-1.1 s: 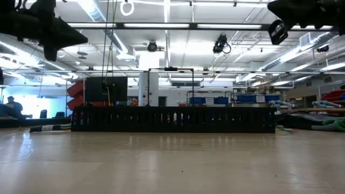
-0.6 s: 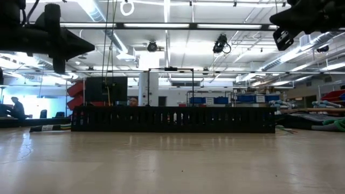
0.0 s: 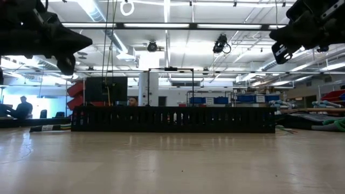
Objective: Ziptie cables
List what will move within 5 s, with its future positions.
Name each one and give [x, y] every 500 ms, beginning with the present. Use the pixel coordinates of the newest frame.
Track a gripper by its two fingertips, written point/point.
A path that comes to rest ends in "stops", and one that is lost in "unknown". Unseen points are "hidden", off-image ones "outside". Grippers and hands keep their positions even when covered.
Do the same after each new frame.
robot's left gripper: [92, 42]/[92, 42] [90, 52]/[90, 52] stops
robot's right gripper: [270, 32]/[270, 32] [275, 44]/[275, 44] [271, 65]/[271, 66] [271, 78]/[271, 78] [275, 86]/[274, 87] [274, 84]/[274, 84] stops

